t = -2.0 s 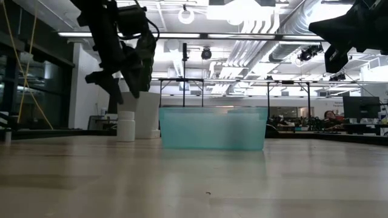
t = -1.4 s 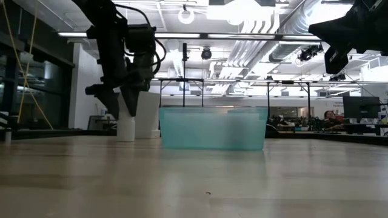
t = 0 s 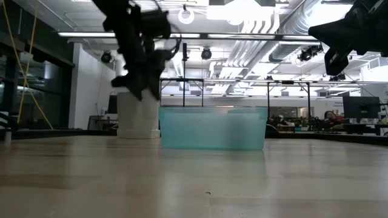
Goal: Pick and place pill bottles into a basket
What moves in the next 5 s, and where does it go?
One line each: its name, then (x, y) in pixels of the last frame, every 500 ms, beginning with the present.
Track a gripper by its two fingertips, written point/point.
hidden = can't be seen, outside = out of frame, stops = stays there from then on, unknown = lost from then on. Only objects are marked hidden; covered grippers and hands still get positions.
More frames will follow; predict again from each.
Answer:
small white pill bottle: (150, 107) (191, 65) (202, 93) (195, 114) (195, 127) stops
robot's left gripper: (148, 106)/(160, 100) (189, 67)/(200, 57) (199, 94)/(210, 88) (193, 113)/(203, 111) (191, 121)/(200, 120) (180, 111)/(193, 108) (154, 60)/(158, 53) (53, 38)/(37, 16) outside outside outside
robot's right gripper: (309, 31)/(309, 31) (309, 32)/(309, 32) (309, 33)/(309, 34) (309, 35)/(309, 35) (309, 37)/(309, 37) (309, 37)/(309, 37) (309, 37)/(309, 37) (309, 40)/(309, 40) stops

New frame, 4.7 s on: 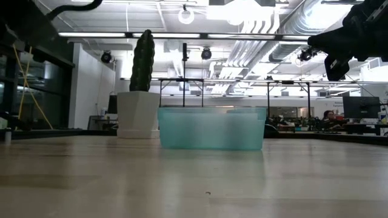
large white pill bottle: hidden hidden hidden hidden hidden hidden hidden hidden (169, 69) (175, 85) (183, 106)
robot's left gripper: outside outside outside outside outside outside outside (21, 73)/outside (147, 68)/(142, 60) (181, 96)/(179, 93) (185, 111)/(181, 110)

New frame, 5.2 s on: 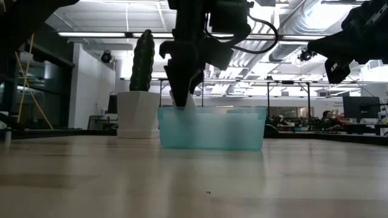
large white pill bottle: (184, 107) (185, 133) stops
robot's left gripper: (185, 111)/(181, 110) (186, 111)/(181, 110) (174, 99)/(168, 95) (165, 38)/(161, 21) outside outside outside outside (7, 115)/outside (11, 126)/outside (0, 130)/outside

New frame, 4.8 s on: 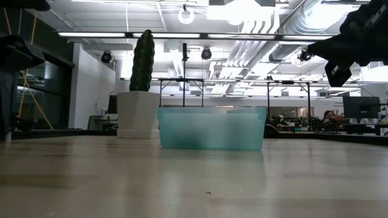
translucent yellow pill bottle: hidden hidden hidden (110, 66) (155, 70) (201, 75) (222, 98) (223, 121) (224, 128) stops
robot's left gripper: (5, 130)/outside outside (7, 102)/outside (120, 71)/(110, 70) (186, 72)/(184, 71) (222, 70)/(223, 66) (230, 98)/(231, 97) (226, 122)/(227, 123) (223, 126)/(224, 127) (236, 76)/(241, 70) (187, 43)/(188, 41)

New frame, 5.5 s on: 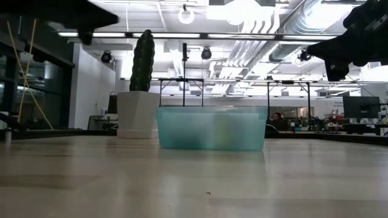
robot's left gripper: (121, 20)/(120, 18) (96, 32)/(95, 31) (97, 38)/(96, 37) (96, 44)/(95, 43) (97, 46)/(97, 44) (97, 39)/(96, 37) (101, 55)/(100, 54) (101, 54)/(100, 53) (102, 56)/(101, 55) stops
robot's right gripper: (307, 52)/(307, 52) (308, 50)/(308, 50) (306, 40)/(306, 40) (305, 45)/(305, 45) (304, 54)/(304, 54) (302, 50)/(302, 50) (306, 55)/(306, 55) (308, 54)/(308, 54) (304, 58)/(304, 58) stops

